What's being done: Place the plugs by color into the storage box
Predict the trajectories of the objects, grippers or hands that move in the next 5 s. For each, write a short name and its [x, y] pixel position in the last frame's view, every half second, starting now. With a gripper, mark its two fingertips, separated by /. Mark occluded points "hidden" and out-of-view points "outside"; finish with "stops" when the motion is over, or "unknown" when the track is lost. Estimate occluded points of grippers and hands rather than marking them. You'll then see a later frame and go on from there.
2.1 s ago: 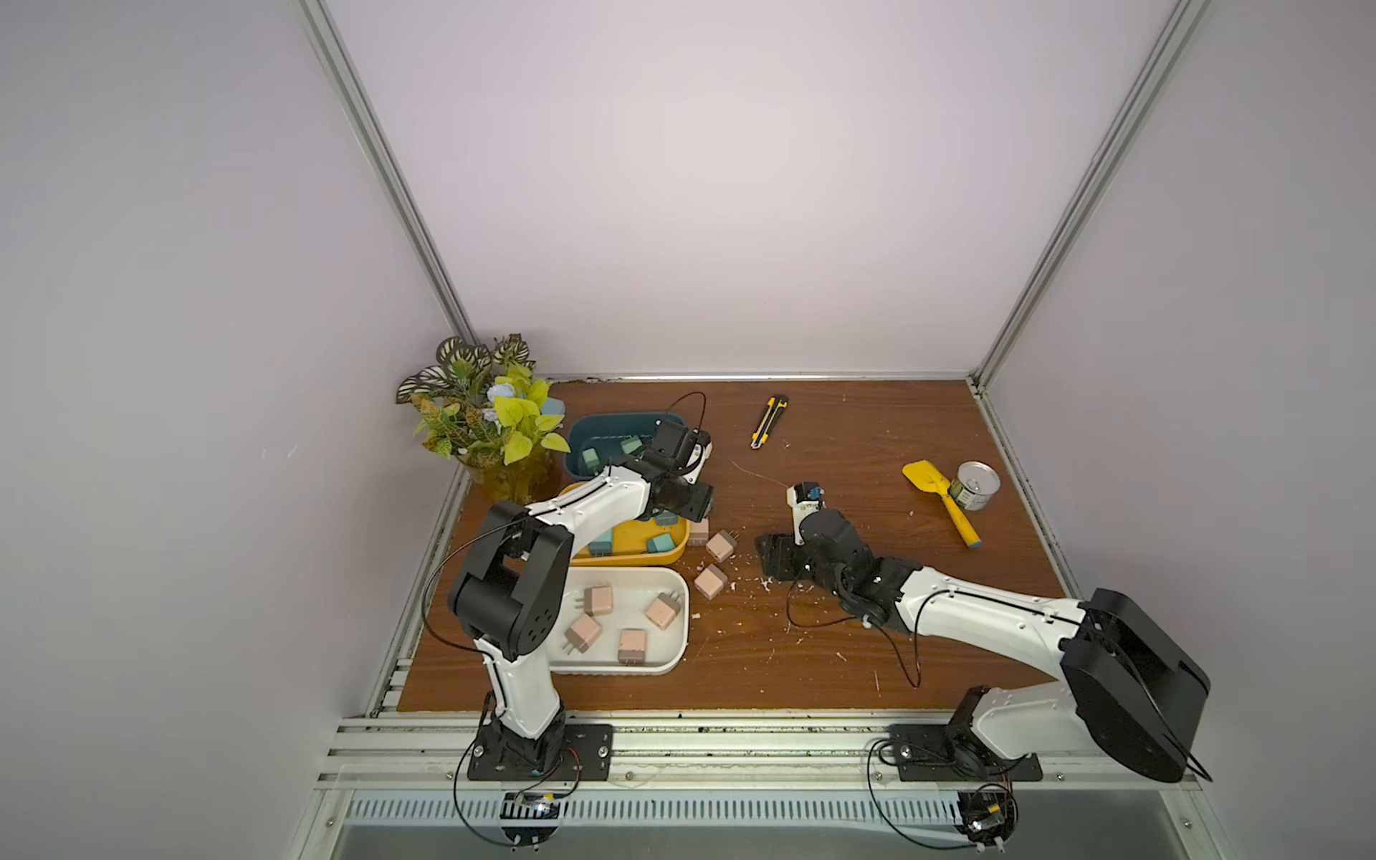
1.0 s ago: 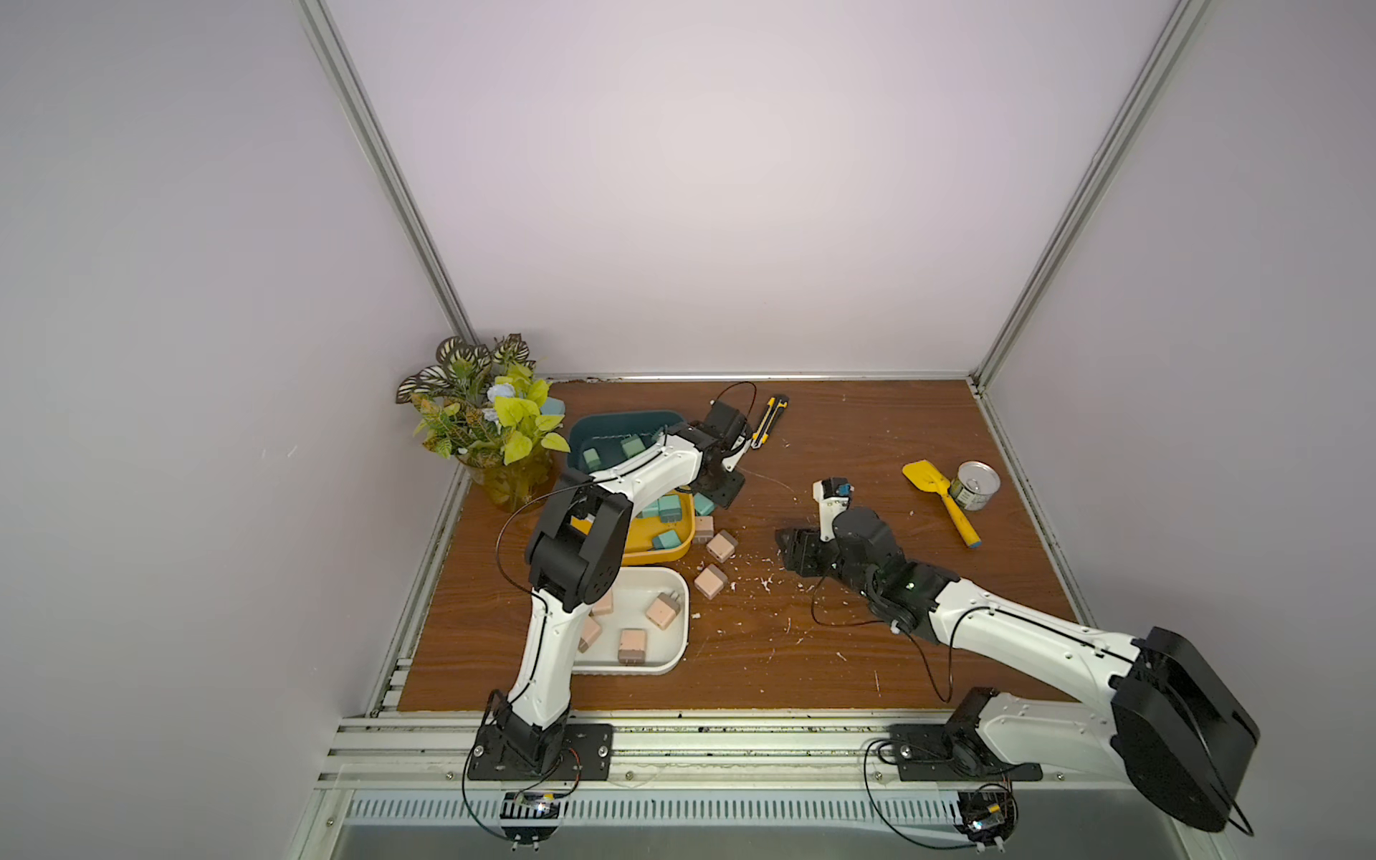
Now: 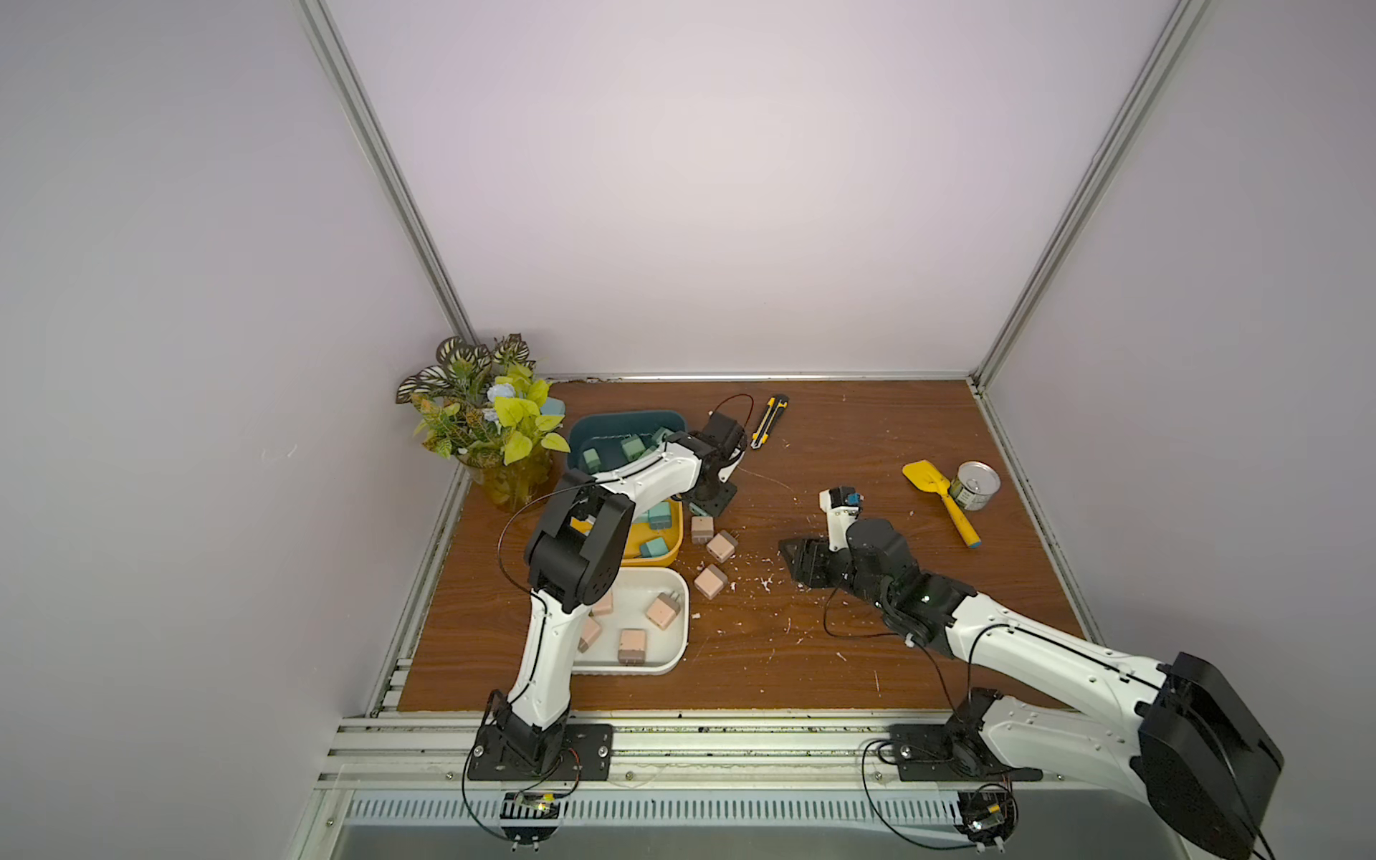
teal plug: [701, 505] hidden hidden hidden [658, 514] [658, 514] [658, 514] hidden hidden [658, 514] [658, 514]
robot's left gripper: [703, 494]/[719, 505] [708, 472]/[726, 483] [679, 488]/[699, 498] [638, 517]/[659, 524] [628, 517]/[665, 531] [628, 515]/[664, 529] [633, 517]/[667, 530] [648, 534]/[681, 546] [660, 558]/[693, 567] [649, 584]/[682, 590] [649, 596]/[682, 602]
robot's right gripper: [778, 544]/[806, 543] [774, 546]/[800, 546] [746, 547]/[770, 544] [700, 561]/[724, 555] [683, 555]/[708, 548] [683, 553]/[709, 546] [695, 566]/[724, 555] [701, 584]/[731, 570] stops

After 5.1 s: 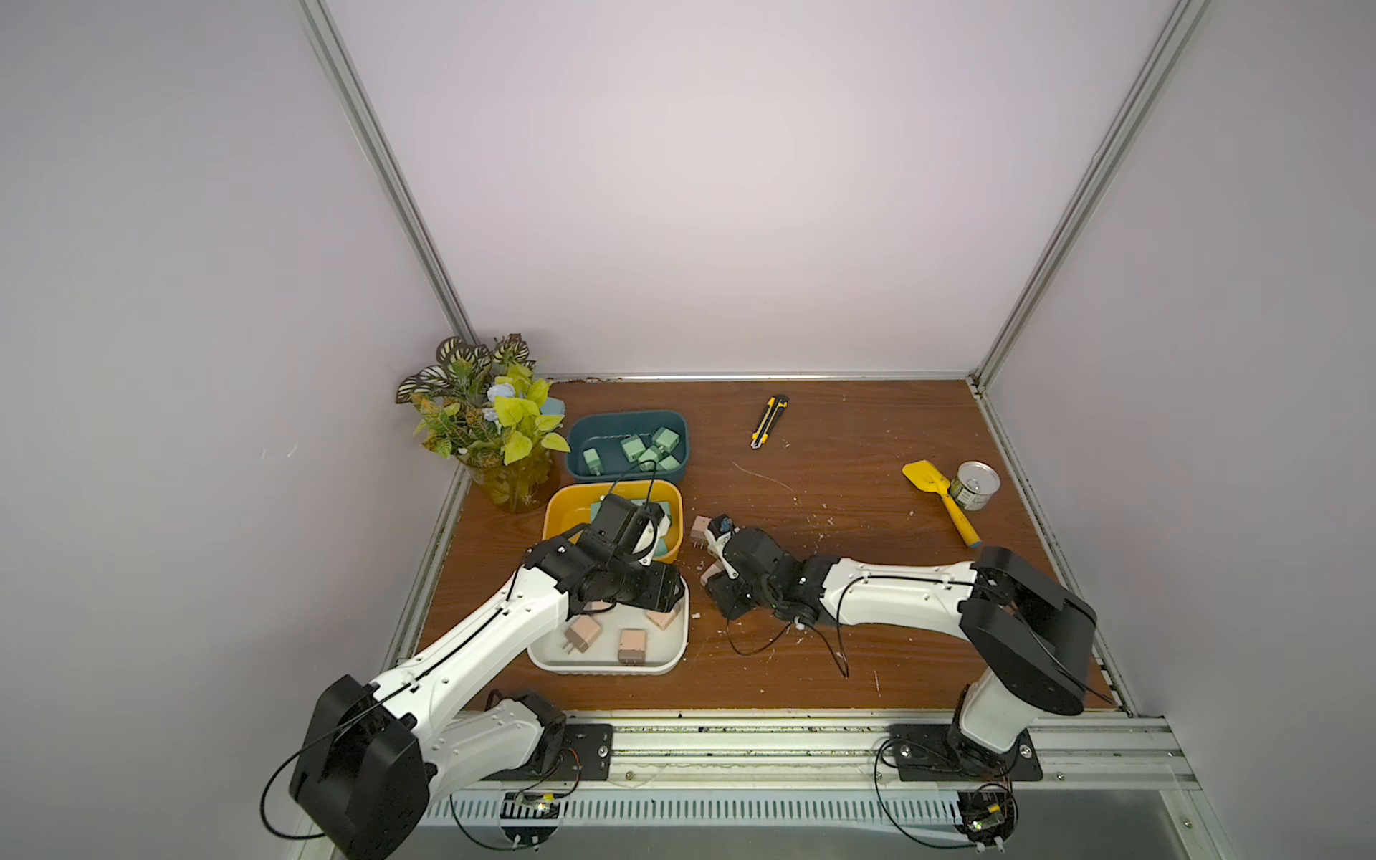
pink plug: [712, 574] [699, 576] [648, 589] [626, 605] stops
robot's left gripper: [651, 587]/[684, 593] [641, 537]/[675, 543] [596, 530]/[632, 532] [591, 537]/[628, 538] [596, 531]/[633, 532] [604, 525]/[640, 527] [633, 520]/[667, 523] [676, 498]/[706, 505] [708, 518]/[732, 526] [715, 528]/[737, 537] [718, 535]/[739, 545]
robot's right gripper: [705, 589]/[727, 575] [690, 593]/[711, 576] [631, 608]/[651, 588] [619, 610]/[644, 584] [637, 609]/[662, 584] [658, 600]/[683, 577] [722, 577]/[749, 562] [765, 565]/[795, 557] [770, 559]/[800, 554] [763, 571]/[793, 567] [757, 569]/[787, 565]

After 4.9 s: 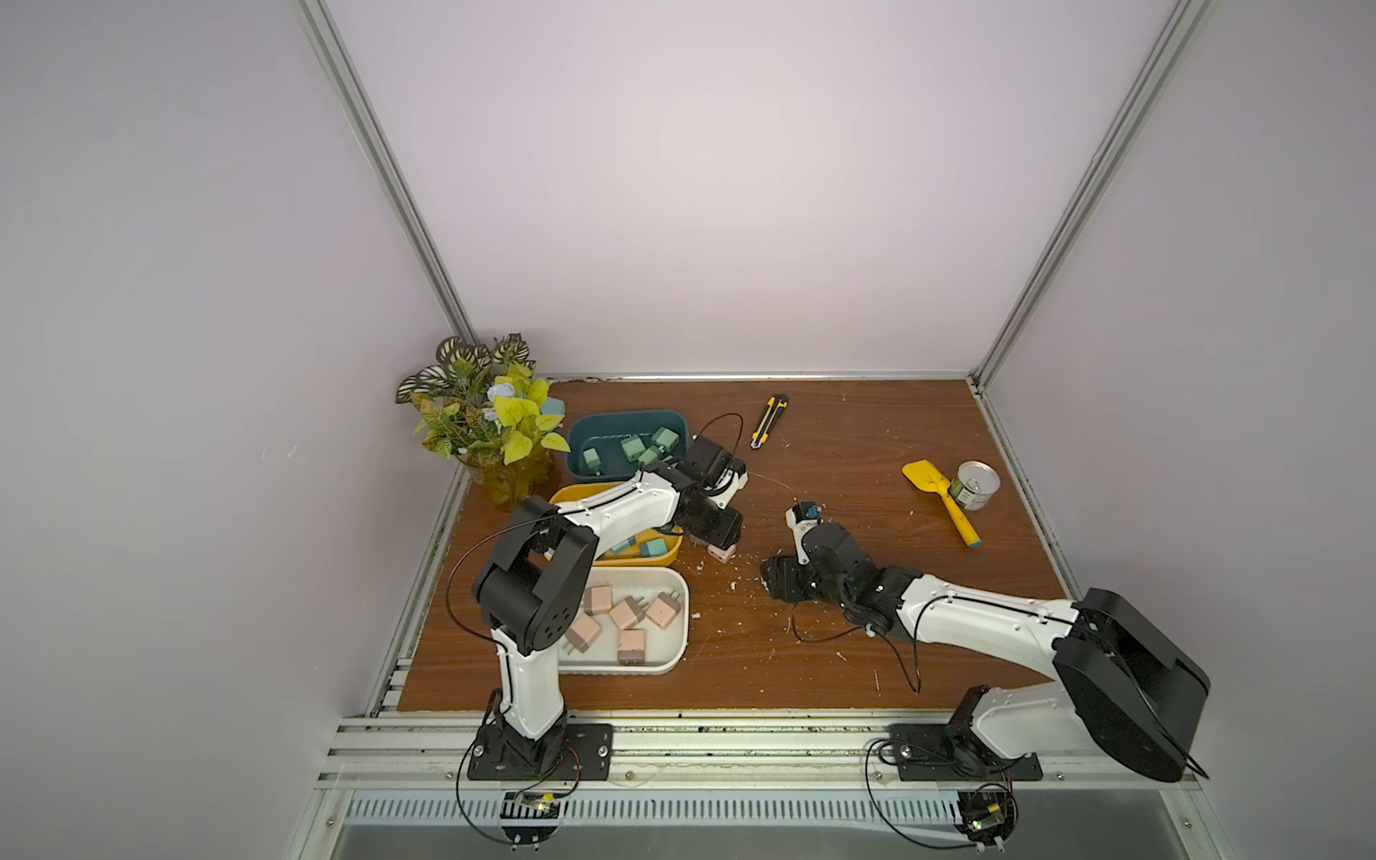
pink plug: [720, 546] hidden hidden hidden hidden hidden hidden hidden hidden hidden [563, 619]
robot's left gripper: [718, 530]/[739, 540] [715, 544]/[735, 555] [715, 541]/[733, 550] [715, 532]/[734, 540] [691, 538]/[712, 545] [652, 563]/[675, 565] [610, 573]/[633, 567] [576, 591]/[597, 578] [556, 594]/[587, 575] [554, 590]/[587, 570] [581, 569]/[609, 553]
robot's right gripper: [759, 569]/[789, 565] [755, 571]/[784, 567] [751, 568]/[779, 563] [755, 569]/[780, 564] [745, 579]/[770, 570] [718, 592]/[741, 580] [720, 590]/[744, 578] [666, 601]/[684, 580] [655, 619]/[671, 596] [658, 614]/[676, 591] [672, 597]/[695, 577]

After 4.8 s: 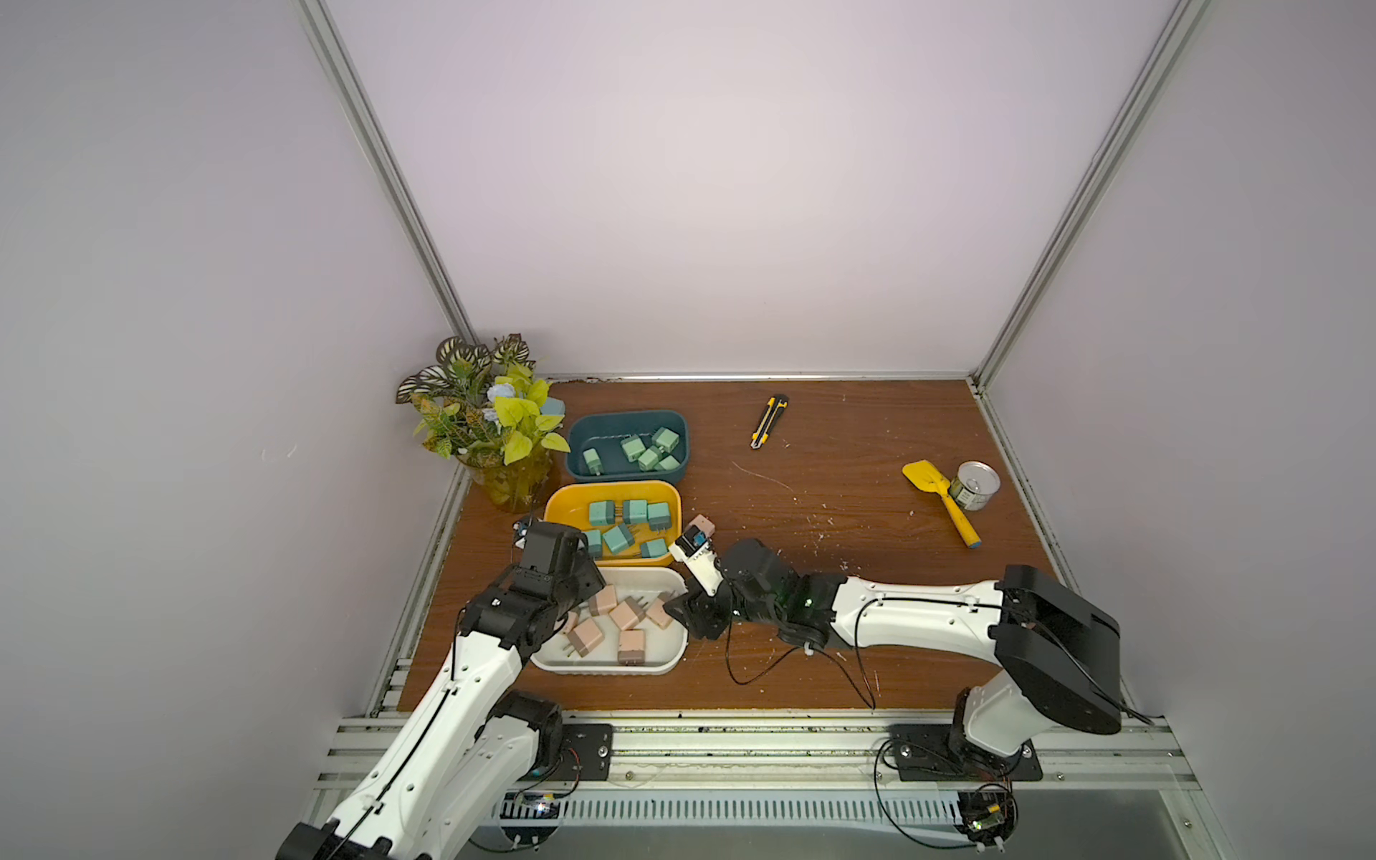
robot's left gripper: [561, 585]/[592, 566] [609, 548]/[637, 537] [656, 511]/[684, 511] [688, 485]/[713, 492] [704, 514]/[727, 528] [711, 517]/[733, 531] [712, 518]/[734, 532] [706, 514]/[729, 528] [696, 510]/[719, 524] [692, 518]/[716, 531] [696, 527]/[715, 538]
robot's right gripper: [663, 608]/[683, 585] [702, 583]/[726, 568] [721, 568]/[746, 560] [733, 558]/[758, 552] [745, 567]/[770, 561] stops

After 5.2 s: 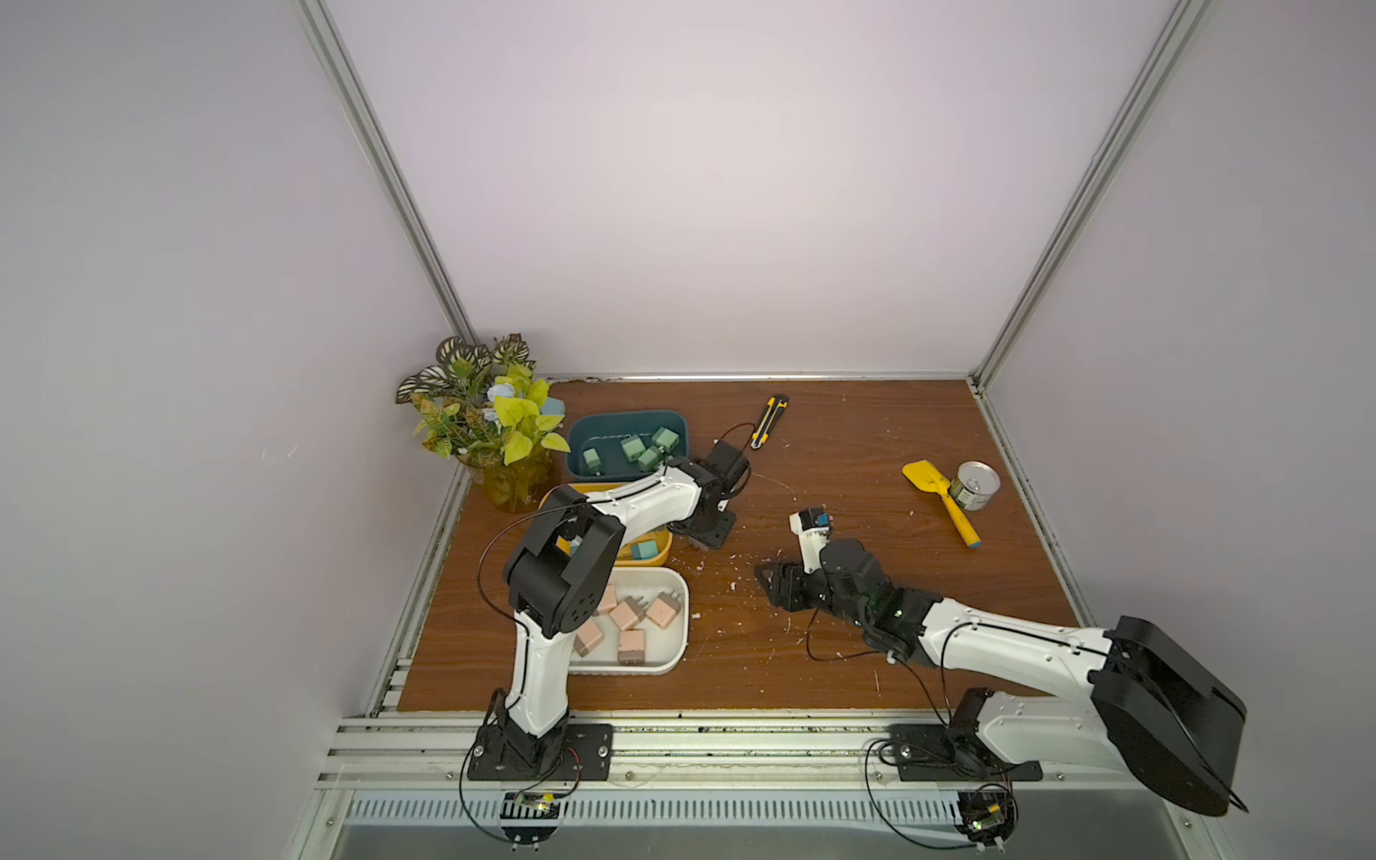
pink plug: [697, 531] hidden hidden hidden hidden [661, 639] stops
robot's left gripper: [698, 528]/[716, 537] [712, 521]/[732, 530] [696, 532]/[717, 541] [658, 588]/[681, 596] [653, 612]/[676, 618] [646, 616]/[678, 625] [664, 577]/[697, 585] [679, 476]/[711, 482] [598, 459]/[635, 462] [560, 496]/[595, 496] [558, 494]/[594, 496]
robot's right gripper: [754, 570]/[779, 566] [761, 562]/[785, 558] [760, 579]/[781, 569] [742, 581]/[761, 565] [729, 580]/[748, 565] [727, 581]/[746, 565] [735, 573]/[756, 557] [810, 502]/[847, 497] [954, 464]/[1009, 480] [949, 515]/[994, 532] [913, 498]/[956, 502]

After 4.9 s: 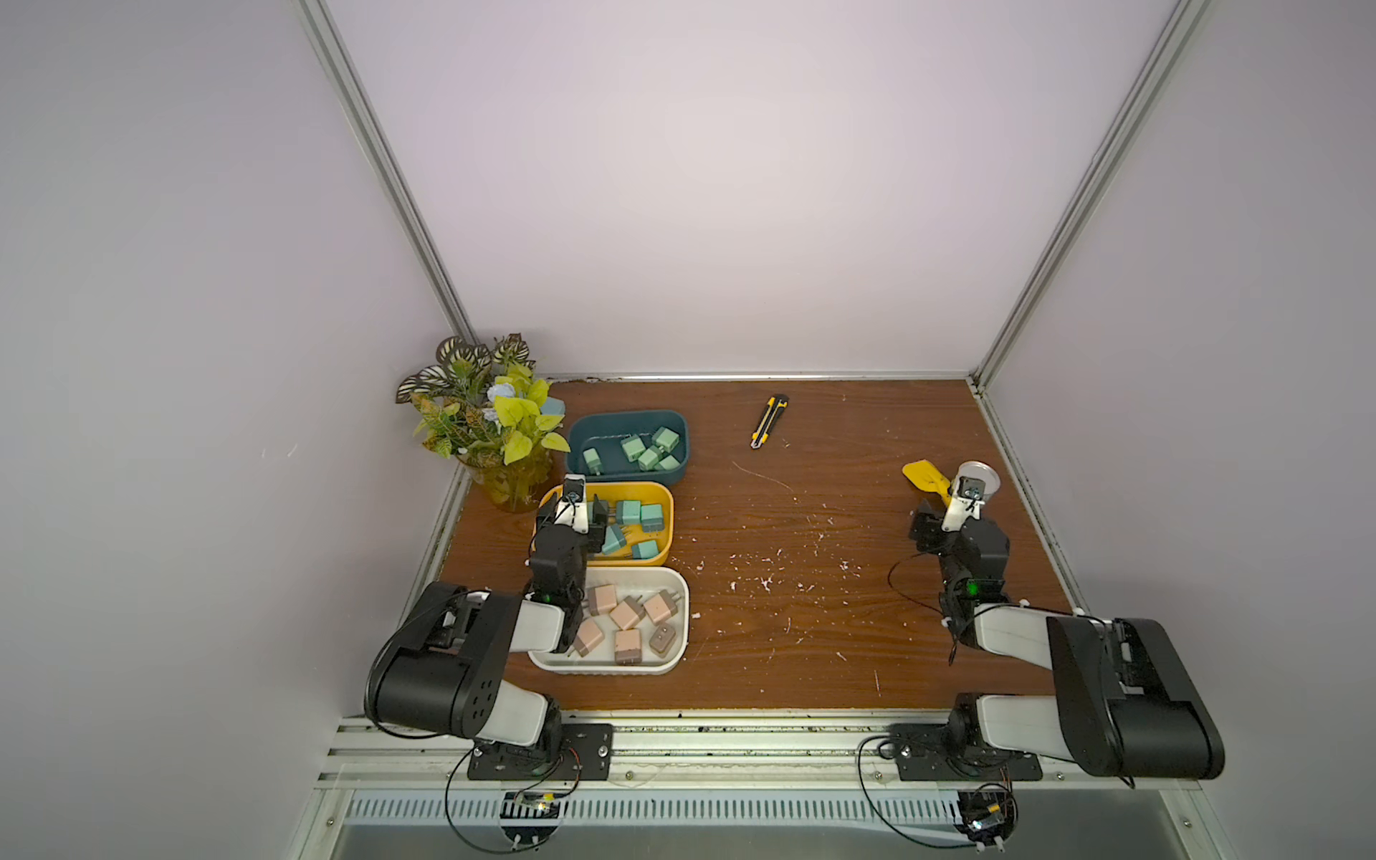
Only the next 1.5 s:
robot's left gripper: [558, 495]/[595, 497] [547, 502]/[589, 501] [525, 505]/[579, 496] [524, 506]/[577, 496]
robot's right gripper: [921, 500]/[964, 506] [887, 509]/[931, 505] [896, 499]/[949, 501] [897, 499]/[950, 502]

